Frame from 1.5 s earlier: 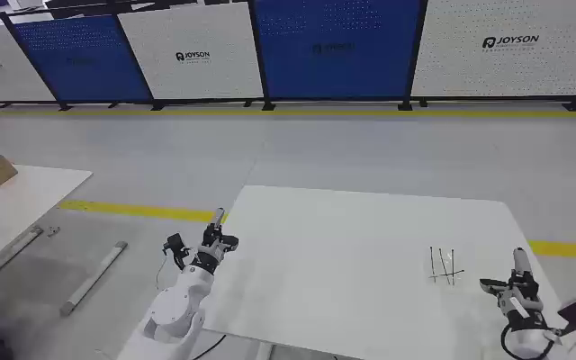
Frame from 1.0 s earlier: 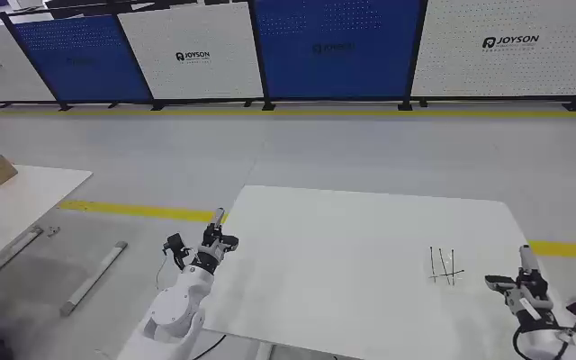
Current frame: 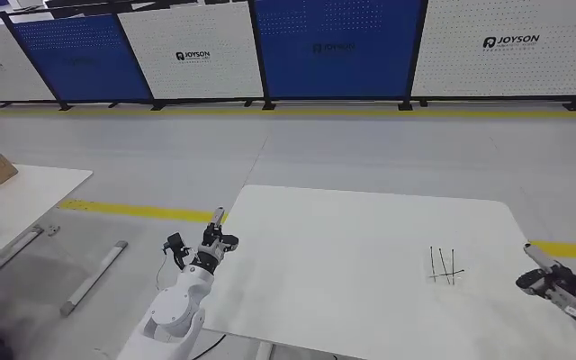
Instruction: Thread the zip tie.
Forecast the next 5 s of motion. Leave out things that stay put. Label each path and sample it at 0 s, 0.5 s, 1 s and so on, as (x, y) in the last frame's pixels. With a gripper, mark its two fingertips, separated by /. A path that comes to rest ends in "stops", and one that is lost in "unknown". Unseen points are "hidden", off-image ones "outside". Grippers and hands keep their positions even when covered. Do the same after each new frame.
robot's right gripper: (527, 246)/(521, 275) (484, 247)/(500, 281) (479, 247)/(508, 283) (456, 257)/(499, 286) (445, 252)/(488, 275) (442, 252)/(487, 275) (450, 260)/(484, 277) (455, 267)/(472, 276) (455, 269)/(467, 275) (458, 269)/(463, 271) (463, 268)/(464, 268)

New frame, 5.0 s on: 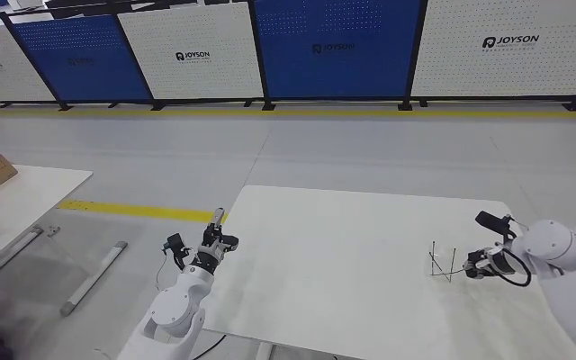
black zip tie: (449, 274) (452, 271) (456, 268) (459, 265) (450, 263) (441, 262) (429, 257) (409, 245) (405, 245) (377, 246) (366, 248)
robot's left gripper: (231, 237)/(220, 207) (231, 237)/(220, 207) (231, 237)/(220, 207) (231, 237)/(220, 207) (231, 237)/(220, 207) (231, 237)/(220, 207) (231, 237)/(220, 207) (246, 233)/(236, 198) (257, 241)/(247, 202) (290, 260)/(283, 217) (301, 265)/(293, 220)
robot's right gripper: (463, 268)/(464, 268) (479, 264)/(479, 264) (485, 267)/(486, 267) (480, 262)/(480, 262) (475, 267)/(475, 267) (457, 259)/(458, 259) (456, 259)/(456, 259) (424, 242)/(424, 242) (419, 242)/(420, 242) (389, 243)/(389, 243) (381, 243)/(382, 243)

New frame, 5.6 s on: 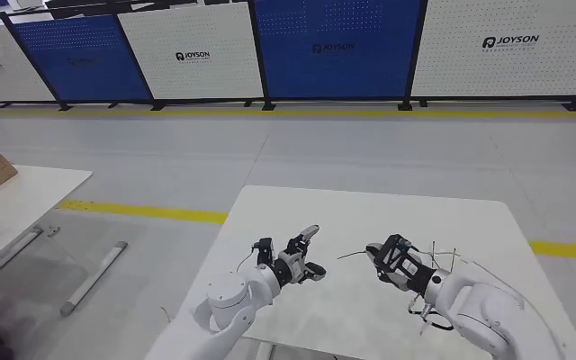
black zip tie: (356, 253) (347, 256) (347, 255) (347, 255) (347, 256) (347, 256) (346, 257) (343, 260) (341, 258) stops
robot's left gripper: (320, 269)/(316, 223) (342, 276)/(333, 225) (341, 279)/(332, 228) (343, 278)/(334, 226) (346, 265)/(341, 240) (343, 254)/(343, 254) (342, 256)/(342, 254) (341, 255)/(341, 255) (338, 253)/(338, 252) (337, 247)/(337, 246) (336, 248)/(336, 247)
robot's right gripper: (364, 250)/(365, 249) (351, 253)/(351, 253) (351, 252)/(351, 252) (351, 254)/(351, 254) (351, 254)/(351, 254) (351, 254)/(351, 254) (351, 254)/(351, 254) (348, 266)/(362, 243) (367, 264)/(396, 239) (359, 267)/(381, 251) (358, 265)/(373, 257)

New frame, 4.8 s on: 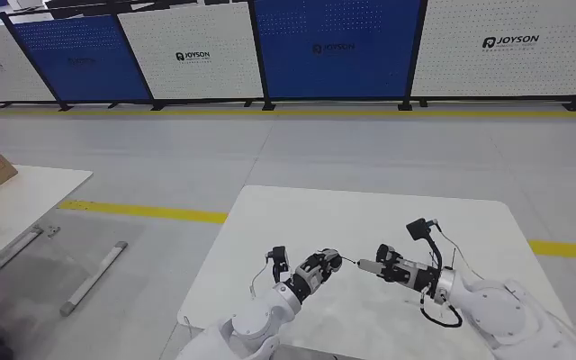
black zip tie: (337, 256) (337, 254) (340, 255) (340, 255) (341, 255) (341, 256) (341, 256) (341, 256) (333, 252) (325, 248) (320, 246)
robot's left gripper: (337, 249)/(337, 249) (337, 248)/(337, 247) (341, 249)/(341, 248) (340, 248)/(340, 247) (339, 247)/(338, 245) (338, 265)/(334, 236) (341, 260)/(339, 238) (344, 252)/(344, 252) (333, 247)/(333, 247) (326, 247)/(326, 247) (321, 234)/(321, 234)
robot's right gripper: (358, 263)/(375, 253) (369, 252)/(367, 262) (363, 253)/(364, 265) (354, 256)/(354, 259) (354, 258)/(354, 258) (355, 260)/(355, 260) (355, 260)/(355, 260) (355, 260)/(355, 260) (377, 247)/(374, 258) (397, 246)/(390, 260) (397, 246)/(390, 260)

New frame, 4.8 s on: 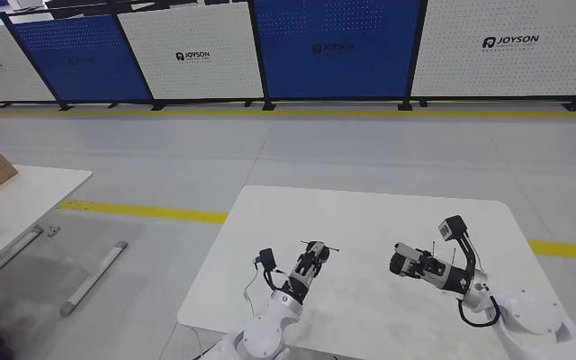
black zip tie: (320, 246) (320, 247) (320, 248) (319, 250) (320, 251) (328, 243) (331, 255) stops
robot's left gripper: (322, 240)/(322, 240) (325, 231)/(324, 231) (322, 238)/(322, 238) (320, 247)/(320, 247) (321, 246)/(321, 246) (330, 236)/(330, 236) (333, 249)/(333, 249) (330, 255)/(330, 255) stops
robot's right gripper: (397, 246)/(390, 260) (397, 246)/(390, 260) (397, 246)/(390, 260) (397, 246)/(390, 260) (397, 246)/(390, 260) (397, 246)/(390, 260) (397, 246)/(390, 260) (397, 246)/(390, 260) (397, 246)/(390, 260) (408, 239)/(415, 254) (413, 240)/(437, 260)

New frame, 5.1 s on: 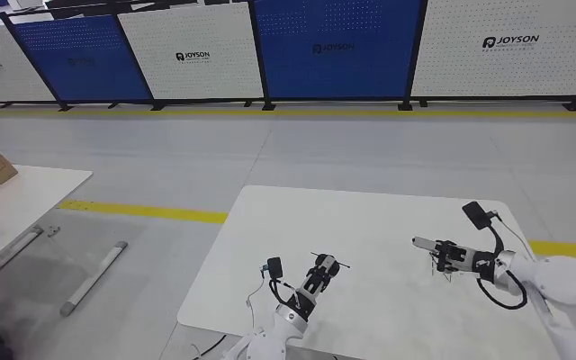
robot's right gripper: (413, 240)/(438, 260) (421, 224)/(460, 248) (416, 227)/(456, 250) (416, 237)/(460, 257) (420, 245)/(462, 253) (422, 254)/(464, 250) (420, 262)/(460, 255) (421, 253)/(462, 254) (433, 257)/(449, 259) (433, 259)/(444, 260) (431, 261)/(442, 263)

